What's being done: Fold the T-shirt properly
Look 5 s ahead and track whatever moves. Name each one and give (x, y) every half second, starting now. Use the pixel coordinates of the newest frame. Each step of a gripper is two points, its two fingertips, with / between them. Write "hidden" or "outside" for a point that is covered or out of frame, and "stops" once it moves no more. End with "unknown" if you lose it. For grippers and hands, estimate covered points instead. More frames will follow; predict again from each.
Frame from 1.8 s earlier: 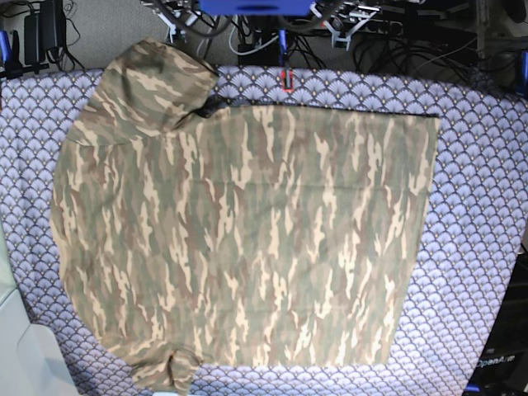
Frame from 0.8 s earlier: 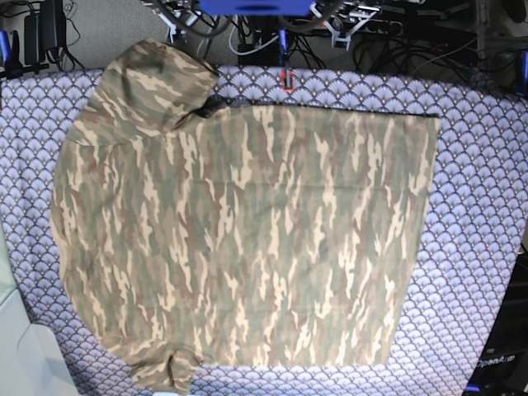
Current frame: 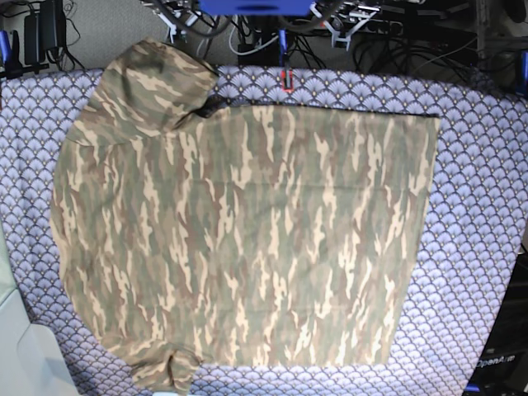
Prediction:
robot's left gripper: (337, 22)/(337, 22) (338, 22)/(338, 22) (337, 21)/(336, 21) (336, 12)/(336, 12) outside outside outside outside outside outside (388, 2)/(388, 2)
robot's right gripper: (208, 9)/(207, 9) (208, 8)/(206, 8) (201, 9)/(199, 9) (200, 4)/(199, 4) outside outside outside outside outside (147, 14)/(145, 15) (158, 54)/(156, 54)

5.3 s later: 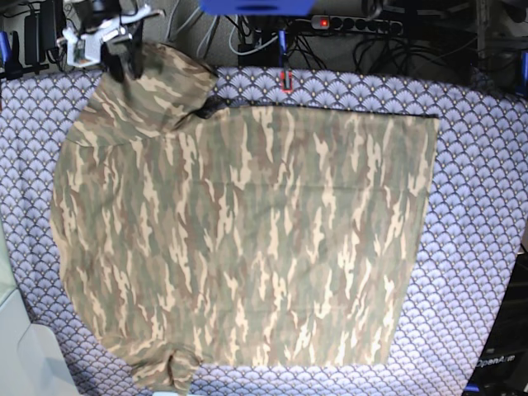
robot's left gripper: (397, 31)/(396, 31) (416, 60)/(394, 58) (434, 69)/(413, 67) (439, 69)/(418, 68) (439, 68)/(418, 66) (439, 67)/(418, 66) (448, 68)/(426, 67) (484, 102)/(467, 109) (488, 114)/(470, 127) (473, 125)/(456, 137) (459, 133)/(441, 144)
robot's right gripper: (167, 80)/(151, 83) (140, 127)/(126, 129) (116, 110)/(97, 109) (130, 108)/(111, 106) (124, 102)/(105, 100) (146, 101)/(128, 100) (144, 98)/(141, 97) (142, 97)/(141, 97) (141, 96)/(139, 96) (139, 98)/(138, 98) (146, 101)/(145, 101)

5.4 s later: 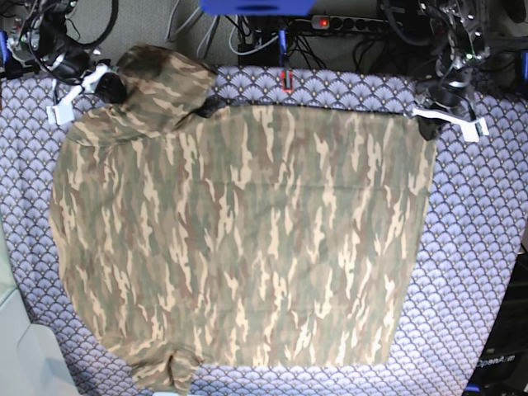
camouflage T-shirt: (236, 226) (234, 215) (243, 203) (236, 228) (234, 241) (234, 250) (233, 255) stops
robot's left gripper: (448, 139)/(447, 140) (449, 119)/(448, 119) (475, 109)/(473, 110) (468, 158)/(466, 158) (461, 181)/(459, 181) (461, 218)/(460, 219) (451, 225)/(450, 226) (450, 227)/(449, 228) (454, 237)/(447, 240) (461, 236)/(442, 244) (476, 197)/(457, 205)
robot's right gripper: (145, 101)/(144, 101) (129, 97)/(127, 97) (126, 91)/(124, 91) (109, 139)/(107, 140) (106, 188)/(104, 188) (107, 214)/(105, 215) (118, 231)/(116, 232) (122, 242)/(121, 242) (128, 243)/(127, 244) (135, 241)/(120, 245) (98, 242)/(76, 243)

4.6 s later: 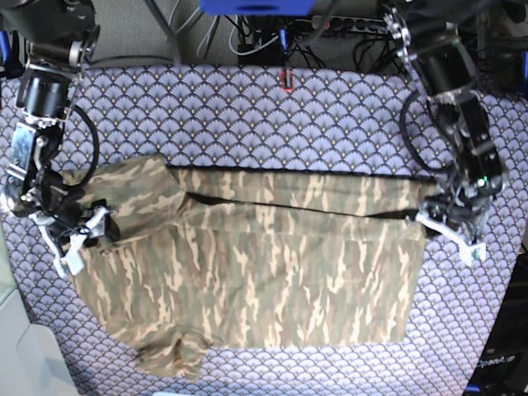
robot's left gripper: (464, 230)/(445, 237) (474, 195)/(456, 203) (469, 189)/(451, 197) (469, 184)/(451, 192) (469, 187)/(451, 195) (468, 176)/(450, 183) (472, 173)/(454, 180) (471, 159)/(453, 166) (472, 156)/(454, 163) (486, 171)/(466, 178) (491, 169)/(472, 180)
robot's right gripper: (134, 240)/(115, 245) (97, 233)/(75, 233) (101, 224)/(80, 225) (113, 233)/(90, 237) (125, 219)/(102, 226) (127, 217)/(109, 220) (113, 250)/(112, 250) (124, 264)/(122, 264) (123, 275)/(122, 275) (107, 257)/(80, 258) (84, 203)/(59, 203)

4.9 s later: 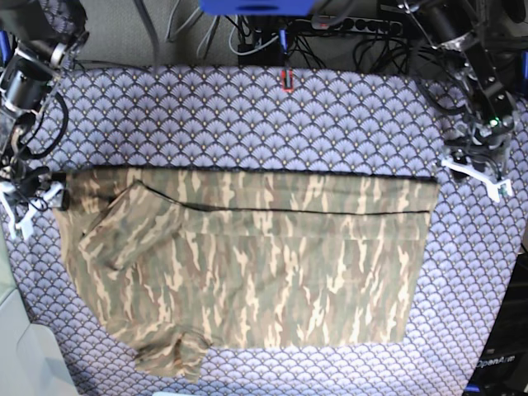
camouflage T-shirt: (236, 258) (236, 258) (236, 258) (236, 258) (235, 257) (235, 257) (235, 257) (235, 257) (234, 256) (234, 256) (235, 241)
robot's left gripper: (489, 170)/(472, 179) (492, 171)/(470, 183) (492, 172)/(469, 184) (485, 175)/(463, 188) (484, 174)/(462, 186) (484, 175)/(462, 187) (465, 181)/(442, 192) (462, 187)/(439, 199) (458, 196)/(436, 209) (452, 193)/(433, 205) (448, 190)/(446, 191)
robot's right gripper: (84, 209)/(58, 209) (86, 196)/(60, 196) (94, 192)/(70, 192) (85, 196)/(82, 196) (78, 198)/(75, 198) (81, 206)/(79, 206) (82, 203)/(80, 204) (83, 196)/(81, 196) (84, 194)/(81, 195) (84, 194)/(81, 194) (84, 187)/(82, 188)

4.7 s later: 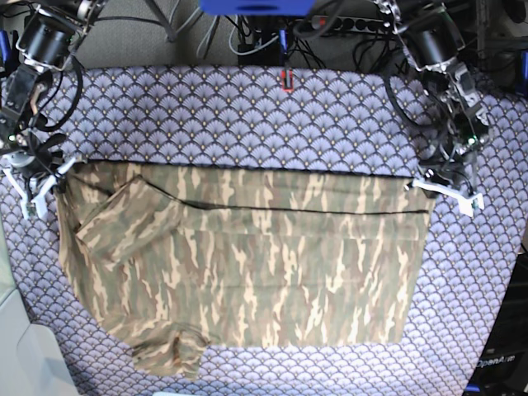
camouflage T-shirt: (234, 256) (236, 234) (238, 212) (240, 195) (242, 191) stops
robot's left gripper: (444, 195)/(441, 197) (455, 185)/(454, 185) (472, 153)/(470, 154) (474, 120)/(472, 120) (476, 117)/(470, 120) (492, 110)/(469, 121) outside outside/(512, 209) (510, 163)/(488, 175) (510, 151)/(488, 164) (510, 152)/(488, 164)
robot's right gripper: (84, 194)/(81, 194) (82, 177)/(80, 178) (76, 141)/(74, 141) (81, 118)/(79, 118) (81, 116)/(78, 116) (60, 114)/(31, 111) (10, 173)/outside (54, 242)/(24, 241) (111, 268)/(85, 266) (104, 278)/(78, 275) (115, 261)/(91, 257)

